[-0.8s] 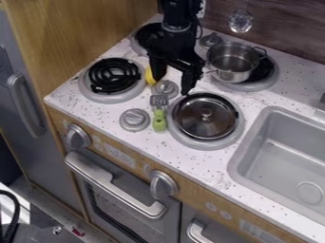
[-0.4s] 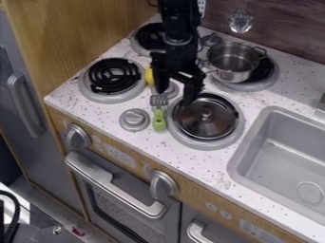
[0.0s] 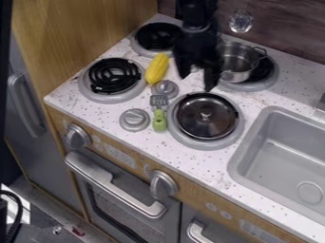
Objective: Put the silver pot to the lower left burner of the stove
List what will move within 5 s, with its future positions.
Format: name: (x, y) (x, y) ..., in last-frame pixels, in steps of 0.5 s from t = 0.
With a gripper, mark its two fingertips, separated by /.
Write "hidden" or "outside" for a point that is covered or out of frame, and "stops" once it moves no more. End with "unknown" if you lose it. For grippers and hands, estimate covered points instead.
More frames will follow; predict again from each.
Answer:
silver pot: (234, 62) (234, 62) (234, 62) (228, 64) (222, 69) (192, 39) (126, 54) (98, 71) (114, 72) (118, 70) (120, 70)
black robot gripper: (184, 78)/(208, 91) (224, 63)/(248, 79) (233, 68)/(256, 86) (232, 77)/(251, 94) (234, 84)/(241, 93) (208, 53)/(214, 60) (147, 66)/(152, 73) (119, 81)/(123, 87) (132, 82)/(136, 88) (135, 81)/(141, 86) (127, 54)/(147, 63)

